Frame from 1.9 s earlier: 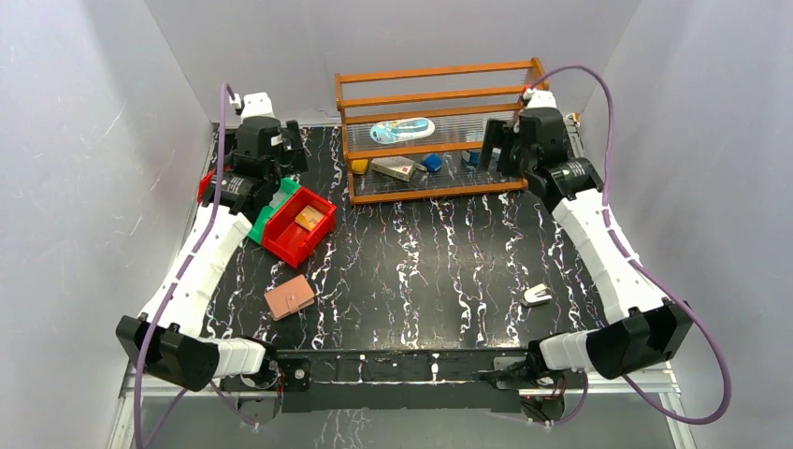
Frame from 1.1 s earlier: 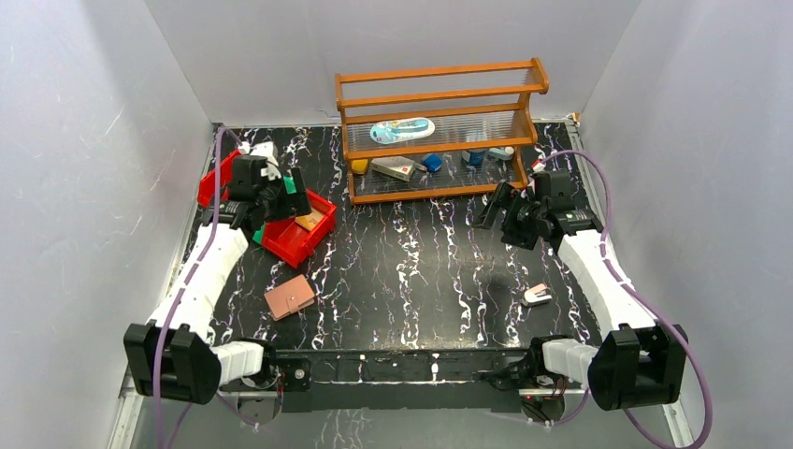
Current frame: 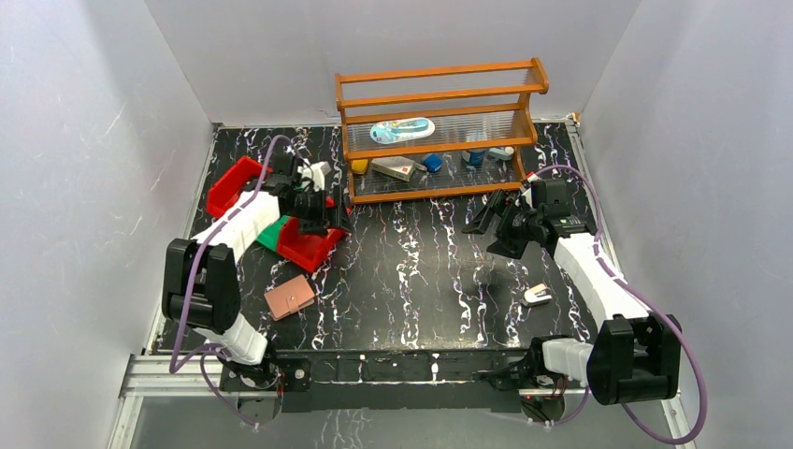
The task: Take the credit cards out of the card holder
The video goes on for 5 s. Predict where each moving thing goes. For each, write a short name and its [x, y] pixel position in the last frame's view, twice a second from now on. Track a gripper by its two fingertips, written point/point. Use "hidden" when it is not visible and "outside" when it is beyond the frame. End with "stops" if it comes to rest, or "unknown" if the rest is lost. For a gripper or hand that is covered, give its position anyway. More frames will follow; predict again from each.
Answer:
red and green three-bin tray: [275, 215] [305, 229] [330, 234] [342, 236] [342, 236] [347, 235] [376, 232] [394, 229] stops
brown leather card holder: [290, 298] [290, 298] [290, 298] [290, 298] [290, 298] [290, 298] [290, 298] [291, 298] [305, 303] [320, 308] [340, 321]
robot's left gripper: [330, 234]/[353, 231] [370, 243]/[391, 243] [408, 242]/[430, 245] [377, 215]/[407, 219] [282, 225]/[316, 215] [276, 242]/[310, 231] [279, 263]/[312, 249] [265, 277]/[297, 258] [276, 289]/[306, 270] [305, 296]/[331, 276] [322, 311]/[352, 294]
robot's right gripper: [464, 230]/[487, 248] [463, 236]/[486, 255] [464, 242]/[487, 262] [445, 237]/[471, 254] [398, 234]/[430, 242] [416, 234]/[448, 239] [449, 221]/[481, 230] [450, 203]/[482, 213] [450, 242]/[480, 256] [438, 272]/[463, 289] [393, 311]/[415, 321]

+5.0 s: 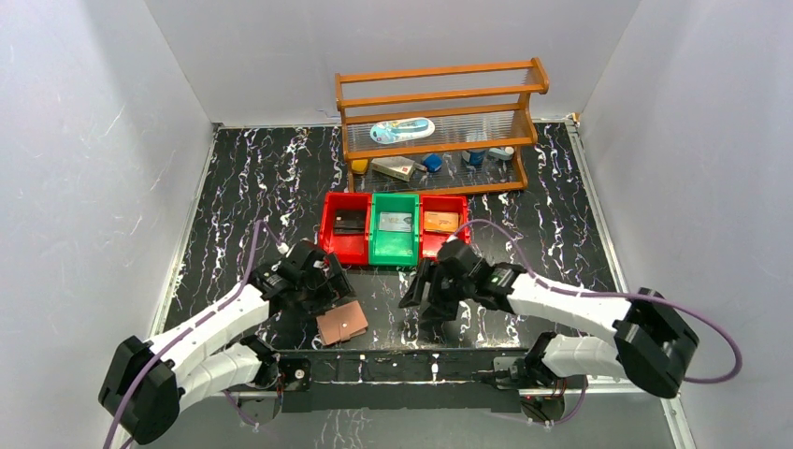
brown leather card holder: [342, 322] [342, 322] [345, 319] [375, 305] stops
robot's left gripper: [325, 311]/[354, 294] [305, 306]/[337, 291] [325, 320]/[346, 311] [362, 319]/[377, 313] [343, 311]/[361, 307] [336, 310]/[355, 307] [337, 309]/[357, 306] [346, 307]/[368, 306] [347, 307]/[369, 307] stops
robot's right gripper: [400, 305]/[422, 316] [351, 326]/[366, 332] [356, 318]/[367, 325] [384, 288]/[400, 297] [379, 291]/[396, 296] [374, 300]/[390, 302] [382, 301]/[388, 302] [382, 301]/[388, 302] [385, 302]/[394, 304] [392, 304]/[402, 306] [397, 307]/[408, 311]

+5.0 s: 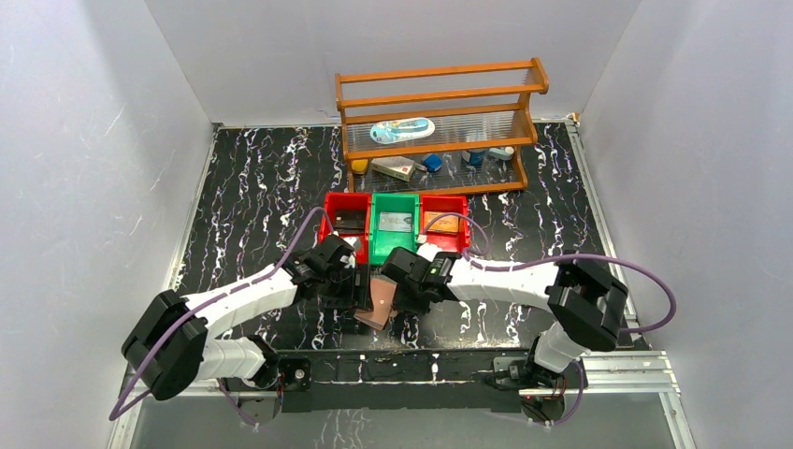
robot's left gripper: [351, 308]/[372, 309] [356, 309]/[377, 311] [361, 310]/[380, 312] [335, 294]/[363, 293] [315, 293]/[345, 289] [312, 292]/[343, 287] [313, 292]/[343, 287] [316, 292]/[346, 287] [362, 285]/[384, 286] [367, 287]/[389, 288] [353, 268]/[380, 270]
robot's right gripper: [395, 307]/[406, 311] [396, 307]/[405, 310] [403, 305]/[405, 306] [403, 294]/[405, 295] [374, 287]/[376, 288] [369, 288]/[371, 288] [382, 284]/[384, 285] [390, 289]/[392, 289] [426, 301]/[428, 302] [433, 298]/[442, 302] [425, 278]/[443, 287]

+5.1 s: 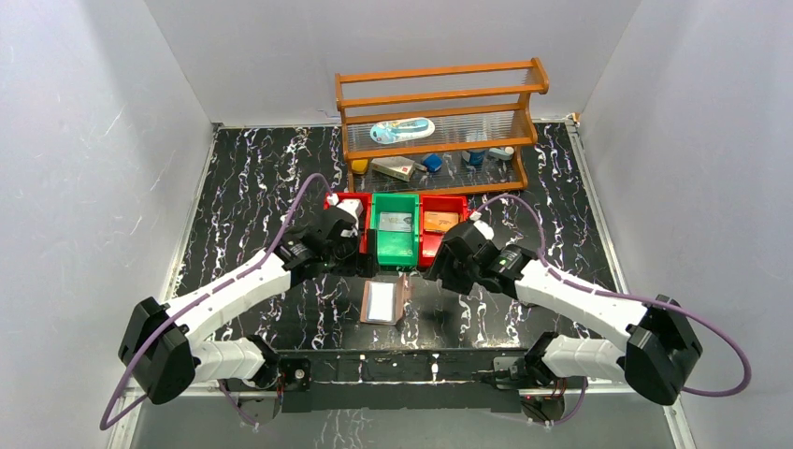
robot's left gripper: [350, 265]/[377, 268] [307, 242]/[337, 236] [325, 245]/[352, 241] [317, 246]/[346, 240] [283, 258]/[315, 245] [271, 268]/[303, 253] [296, 263]/[325, 252] [350, 282]/[370, 278] [365, 296]/[385, 293] [378, 303]/[397, 300] [383, 304]/[400, 301]
robot's right gripper: [425, 275]/[444, 285] [442, 269]/[462, 279] [441, 257]/[460, 266] [434, 251]/[456, 262] [357, 284]/[393, 283] [365, 302]/[395, 297] [394, 299]/[409, 301] [407, 306]/[417, 310] stops

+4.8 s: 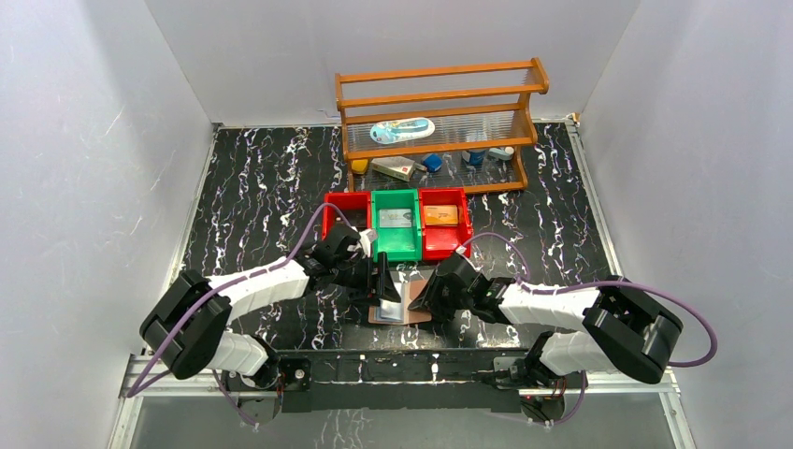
robot's left gripper: [383, 304]/[400, 301] [406, 300]/[419, 299] [416, 296]/[425, 296] [418, 305]/[422, 305] [412, 316]/[417, 316] [412, 321]/[418, 321] [397, 304]/[408, 305] [379, 298]/[393, 302] stops
robot's right gripper: [410, 306]/[419, 312] [406, 302]/[421, 312] [424, 295]/[440, 308] [430, 292]/[442, 303] [424, 291]/[441, 303] [423, 290]/[440, 300] [427, 299]/[436, 304] [426, 301]/[436, 306] [419, 293]/[432, 299] [405, 276]/[417, 282] [397, 284]/[403, 288]

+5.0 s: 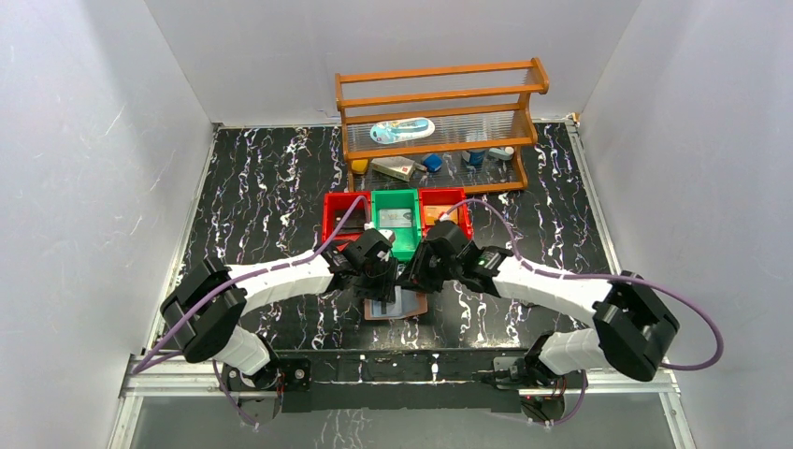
brown leather card holder: [395, 299] [395, 300] [395, 300] [396, 300] [396, 306] [395, 314] [393, 318] [389, 315] [384, 310] stops
robot's left gripper: [381, 298]/[394, 301] [373, 301]/[387, 303] [374, 300]/[385, 302] [380, 300]/[388, 302] [376, 304]/[383, 305] [372, 308]/[382, 311] [380, 313]/[389, 314] [376, 313]/[384, 315] [361, 313]/[372, 315] [355, 315]/[365, 317] [357, 315]/[364, 316]
robot's right gripper: [396, 281]/[403, 285] [399, 298]/[406, 302] [392, 292]/[399, 297] [397, 296]/[400, 297] [403, 303]/[404, 304] [397, 310]/[399, 311] [393, 312]/[394, 313] [385, 306]/[388, 308] stops

